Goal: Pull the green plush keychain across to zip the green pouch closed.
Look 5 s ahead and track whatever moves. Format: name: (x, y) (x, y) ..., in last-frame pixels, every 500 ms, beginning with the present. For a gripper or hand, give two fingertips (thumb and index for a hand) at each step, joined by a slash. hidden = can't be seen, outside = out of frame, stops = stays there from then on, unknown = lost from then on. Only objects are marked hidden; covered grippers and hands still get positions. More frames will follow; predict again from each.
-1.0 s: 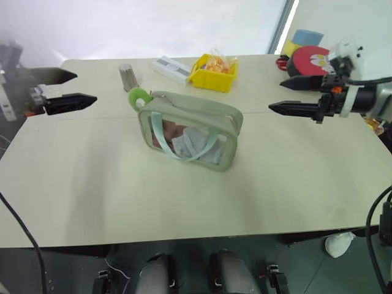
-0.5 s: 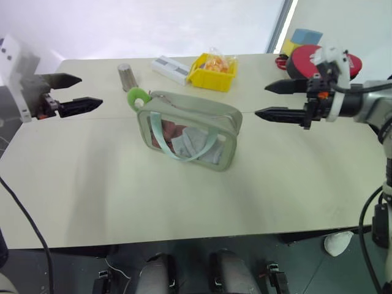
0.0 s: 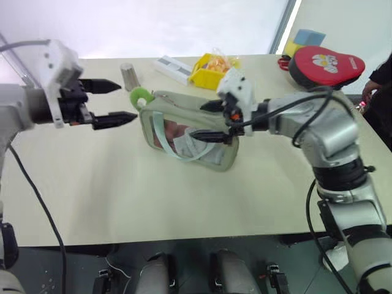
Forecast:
green zippered pouch: (190, 130) (187, 130) (178, 127) (180, 127) (178, 128) stops
green plush keychain: (141, 99) (137, 102) (125, 110) (127, 108) (125, 111) (127, 116) (127, 113) (137, 103) (146, 92) (159, 102) (165, 106)
left gripper: (122, 87)/(138, 115) (117, 90)/(135, 118) (113, 89)/(132, 116) (110, 87)/(130, 115) (94, 93)/(114, 116) (103, 89)/(123, 111) (110, 82)/(129, 106) (126, 86)/(136, 99) (141, 89)/(143, 92) (131, 88)/(142, 108) (118, 100)/(131, 120)
right gripper: (200, 108)/(189, 134) (195, 119)/(194, 126) (189, 117)/(189, 123) (200, 106)/(200, 132) (219, 114)/(216, 135) (218, 124)/(214, 131) (217, 123)/(214, 129) (216, 122)/(213, 128) stops
bystander's hand: (369, 99)/(364, 102) (383, 118)/(379, 121) outside (384, 113)/(380, 116) (369, 104)/(364, 107) outside outside outside outside (375, 110)/(371, 111) (375, 112)/(370, 115)

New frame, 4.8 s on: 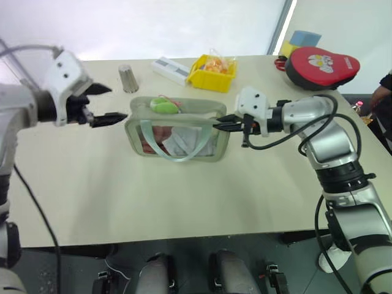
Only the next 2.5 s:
green plush keychain: (165, 106) (165, 106) (167, 105) (185, 99) (204, 93) (242, 80)
left gripper: (112, 90)/(128, 116) (128, 116)/(136, 126) (133, 124)/(135, 127) stops
right gripper: (216, 119)/(213, 126) (215, 119)/(211, 126) (219, 109)/(216, 129) (220, 98)/(217, 112) (221, 86)/(218, 95) (247, 70)/(245, 75)
bystander's hand: (375, 107)/(371, 110) (374, 121)/(369, 123) outside outside outside outside

